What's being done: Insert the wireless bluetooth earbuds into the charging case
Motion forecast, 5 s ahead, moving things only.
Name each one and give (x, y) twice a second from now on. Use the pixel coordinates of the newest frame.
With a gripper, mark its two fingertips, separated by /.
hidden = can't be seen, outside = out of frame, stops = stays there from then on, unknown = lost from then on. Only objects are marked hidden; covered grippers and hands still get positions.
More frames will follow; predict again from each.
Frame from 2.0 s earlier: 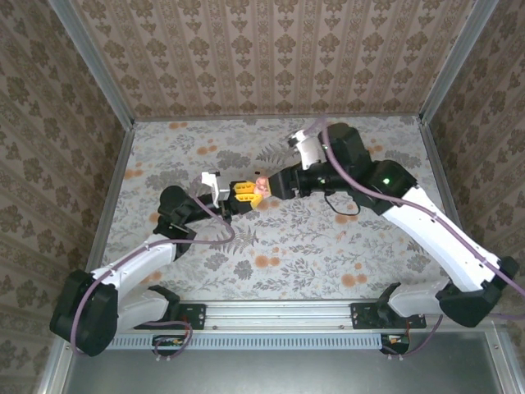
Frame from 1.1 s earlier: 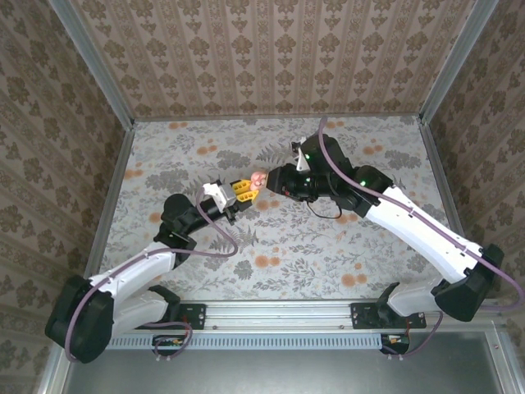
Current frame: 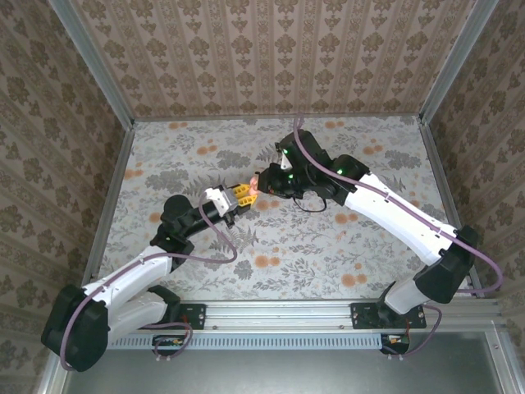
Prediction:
first pink earbud: hidden hidden hidden hidden (266, 193) (264, 187) (262, 181) hidden hidden (261, 190) (265, 195)
robot's left gripper: (253, 191)/(255, 194) (255, 195)/(256, 199) (259, 200)/(260, 204) (260, 199)/(260, 203) (260, 195)/(261, 198) (258, 187)/(259, 191) (256, 183)/(258, 187) (255, 185)/(257, 188) (254, 188)/(256, 191) (254, 193)/(256, 196) (260, 196)/(261, 200)
robot's right gripper: (259, 186)/(264, 187) (260, 191)/(262, 191) (262, 198)/(264, 196) (259, 204)/(265, 194) (269, 189)/(278, 178) (271, 187)/(280, 187) (267, 184)/(275, 186) (260, 180)/(268, 182) (261, 182)/(263, 183) (262, 183)/(264, 183) (262, 187)/(264, 186)

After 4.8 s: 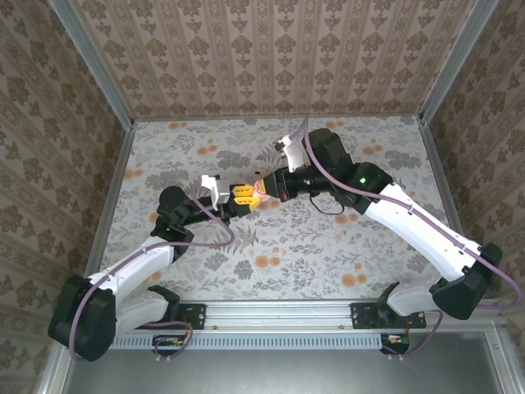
pink round charging case: (261, 190) (265, 193) (268, 186) (269, 190) (271, 195) (272, 198) (271, 197) (270, 196) (269, 195) (268, 194) (264, 193)
first pink earbud: (263, 193) (267, 195) (269, 190) (271, 194) (273, 198) (274, 201) (272, 199) (270, 197) (270, 197) stops
robot's left gripper: (258, 194)/(259, 198) (263, 194)/(263, 197) (265, 189)/(264, 192) (267, 192)/(267, 196) (269, 197)/(268, 201) (271, 200)/(270, 204) (270, 201)/(269, 205) (269, 201)/(269, 204) (267, 194)/(267, 198) (265, 196)/(265, 199) (256, 187)/(257, 190)
robot's right gripper: (261, 185)/(263, 184) (266, 187)/(268, 185) (270, 181)/(270, 180) (273, 184)/(273, 183) (277, 192)/(277, 192) (275, 198)/(276, 195) (272, 200)/(273, 196) (268, 204)/(269, 193) (265, 201)/(268, 182) (271, 178)/(281, 164) (324, 194)/(342, 195)

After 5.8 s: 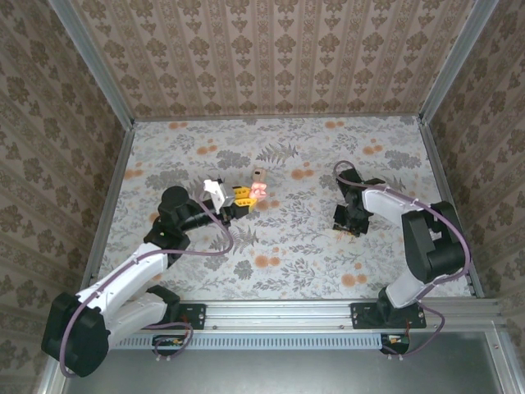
pink round charging case: (258, 192) (257, 190) (256, 188) (253, 180) (250, 175) (248, 173) (247, 172) (247, 170) (248, 170) (254, 172) (260, 173)
first pink earbud: (260, 195) (259, 192) (258, 190) (256, 182) (253, 176) (251, 175) (250, 173) (250, 172) (251, 171) (257, 174) (263, 176)
second pink earbud: (342, 234) hidden hidden hidden (271, 167) (258, 169) (250, 170) (247, 170) (245, 171) (251, 173) (257, 173)
robot's left gripper: (254, 195)/(255, 198) (253, 196)/(255, 199) (252, 194)/(254, 198) (250, 184)/(251, 187) (247, 179)/(249, 182) (245, 178)/(246, 181) (245, 178)/(246, 181) (244, 177)/(246, 180) (243, 175)/(245, 178) (250, 176)/(251, 180) (256, 176)/(257, 180)
robot's right gripper: (340, 230)/(348, 233) (340, 232)/(346, 234) (338, 226)/(341, 227) (312, 182)/(314, 182) (276, 159)/(278, 158) (261, 160)/(262, 159) (254, 166)/(256, 165) (255, 170)/(256, 169) (257, 176)/(269, 172) (279, 142)/(287, 144) (261, 160)/(263, 162)

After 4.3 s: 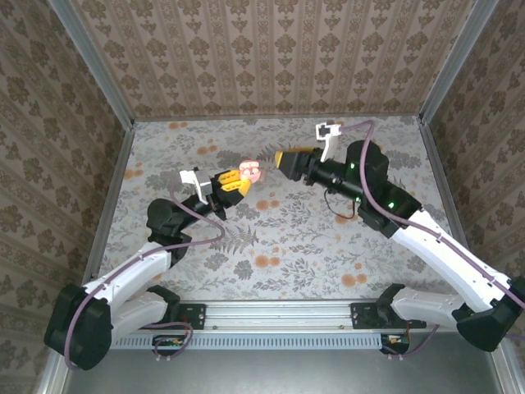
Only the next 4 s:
pink round charging case: (249, 172) (260, 173) (261, 172) (250, 172) (240, 206) (234, 210) stops
first pink earbud: (253, 173) (263, 176) hidden hidden hidden hidden hidden hidden hidden
robot's left gripper: (246, 176)/(247, 180) (255, 177)/(256, 181) (256, 173)/(257, 177) (243, 170)/(245, 170) (242, 208)/(245, 208) (204, 194)/(225, 196) (167, 186)/(195, 189) (161, 186)/(189, 187) unknown
robot's right gripper: (277, 154)/(289, 152) (263, 157)/(266, 158) (270, 166)/(273, 167) (309, 173)/(325, 175) (335, 187)/(365, 189) (359, 188)/(390, 191) (359, 180)/(387, 184) (355, 181)/(384, 184) unknown

